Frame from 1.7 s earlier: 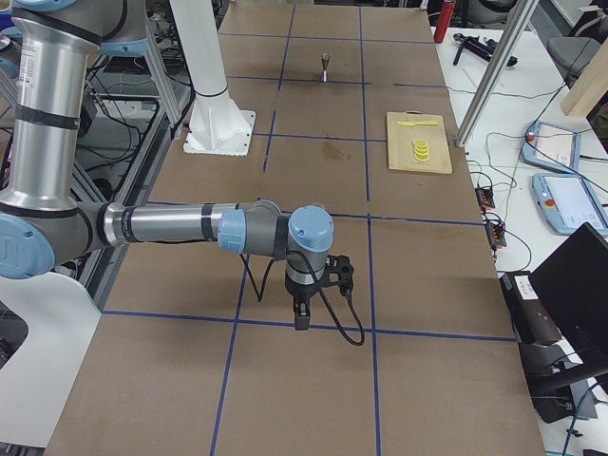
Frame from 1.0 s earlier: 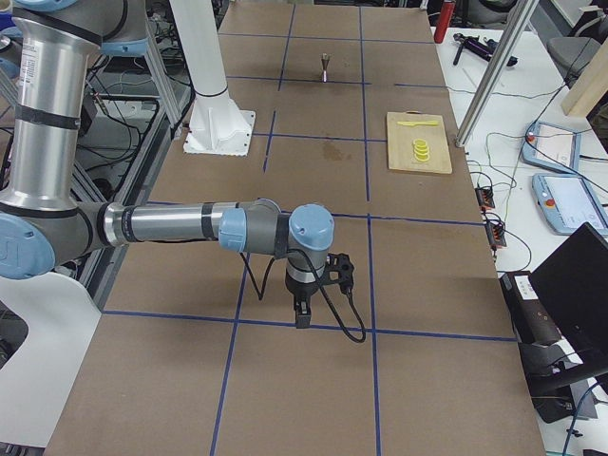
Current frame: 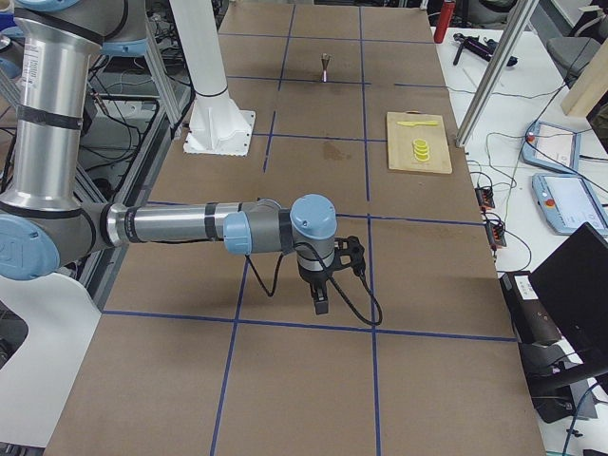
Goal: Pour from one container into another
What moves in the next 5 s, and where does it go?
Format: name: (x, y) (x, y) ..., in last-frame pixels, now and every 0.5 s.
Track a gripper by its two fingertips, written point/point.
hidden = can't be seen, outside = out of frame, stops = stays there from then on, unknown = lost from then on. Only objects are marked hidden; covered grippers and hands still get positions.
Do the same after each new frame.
robot's left gripper: outside outside outside (353, 7)/(346, 12) (355, 18)/(347, 23) (351, 26)/(344, 32) (344, 35)/(338, 43) (337, 44)/(331, 54) (332, 53)/(327, 62) (330, 62)/(325, 71) (329, 66)/(324, 75)
robot's right gripper: (314, 276)/(320, 309) (321, 264)/(328, 296) stops

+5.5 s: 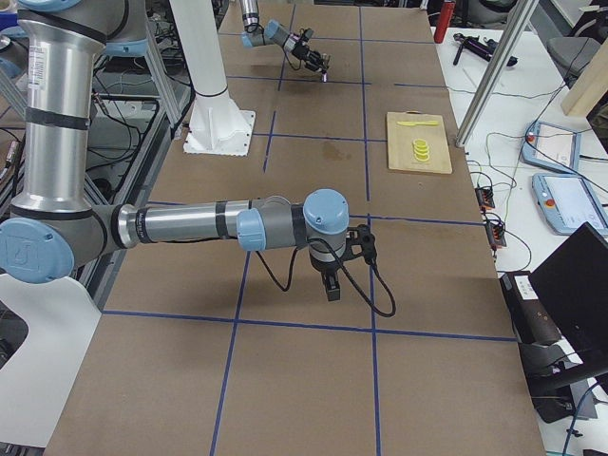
steel jigger: (325, 67) (325, 67) (325, 67) (325, 67) (323, 65) (321, 62) (322, 67) (328, 80) (334, 93) stops
robot's left gripper: (329, 70)/(326, 75) (329, 71)/(327, 74) (328, 72)/(327, 74) (329, 71)/(328, 73) (329, 68)/(327, 70) (325, 67)/(322, 69) (325, 68)/(321, 69) (334, 84)/(329, 85) (338, 101)/(333, 101) stops
robot's right gripper: (324, 263)/(331, 294) (324, 263)/(331, 294) (324, 263)/(331, 294) (324, 263)/(331, 294) (325, 262)/(332, 294) (326, 262)/(334, 293) (327, 261)/(335, 292) (331, 256)/(339, 288) (336, 236)/(341, 266) (332, 203)/(335, 230) (326, 197)/(327, 222)

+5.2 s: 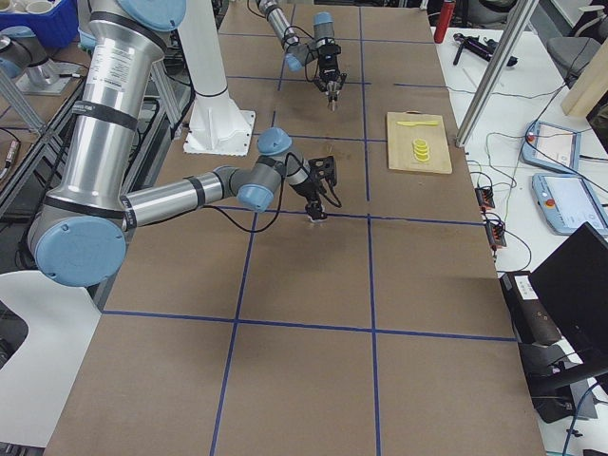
robot's right gripper: (324, 195)/(325, 218) (317, 190)/(319, 212) (312, 180)/(314, 201) (314, 188)/(315, 208) (315, 196)/(316, 215) (315, 201)/(316, 220) (316, 206)/(317, 223) (318, 209)/(319, 220) (319, 209)/(319, 219) (319, 207)/(319, 218) (320, 202)/(321, 212)

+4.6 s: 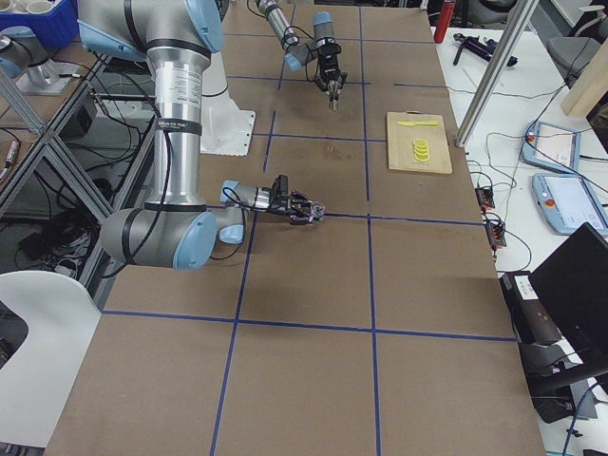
small clear glass cup: (316, 213) (320, 203) (324, 194) (328, 176) (332, 156) (336, 121) (337, 111) (337, 102) stops
robot's left gripper: (338, 102)/(333, 103) (338, 102)/(333, 103) (338, 102)/(333, 103) (338, 102)/(334, 103) (338, 104)/(333, 105) (336, 105)/(331, 106) (335, 107)/(331, 108) (335, 108)/(331, 109) (334, 109)/(329, 110) stops
robot's right gripper: (319, 207)/(320, 217) (320, 202)/(322, 211) (325, 192)/(327, 202) (334, 167)/(337, 177) (336, 145)/(339, 154) (337, 121)/(341, 128) (339, 102)/(343, 107) (338, 101)/(343, 104) stops

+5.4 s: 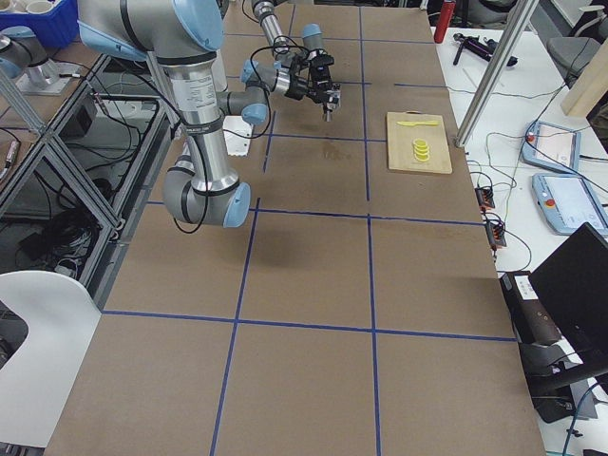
robot's right gripper: (330, 100)/(334, 101) (328, 98)/(332, 98) (329, 99)/(333, 97) (330, 99)/(334, 96) (331, 96)/(335, 91) stops

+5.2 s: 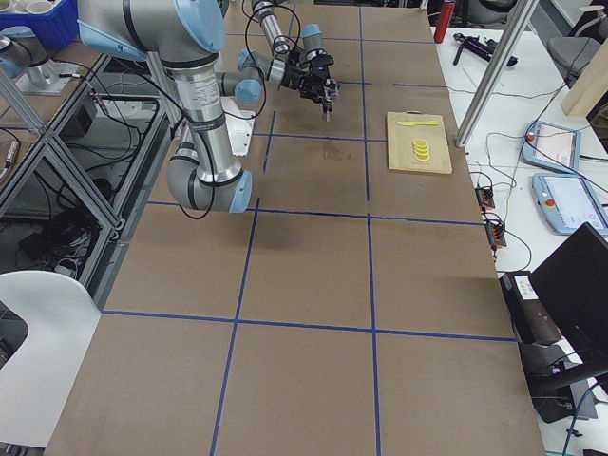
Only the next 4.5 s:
small clear glass cup: (331, 90) (331, 86) (331, 83) (331, 93) (332, 116) (333, 139) (333, 165) (333, 192) (331, 201) (328, 207)
robot's right gripper: (331, 97)/(335, 88) (329, 87)/(334, 82) (329, 82)/(334, 82) (335, 90)/(339, 94) (337, 110)/(340, 116) (335, 136)/(337, 145) (334, 166)/(336, 175) (336, 197)/(337, 208) (333, 203)/(334, 213) (330, 203)/(332, 214)

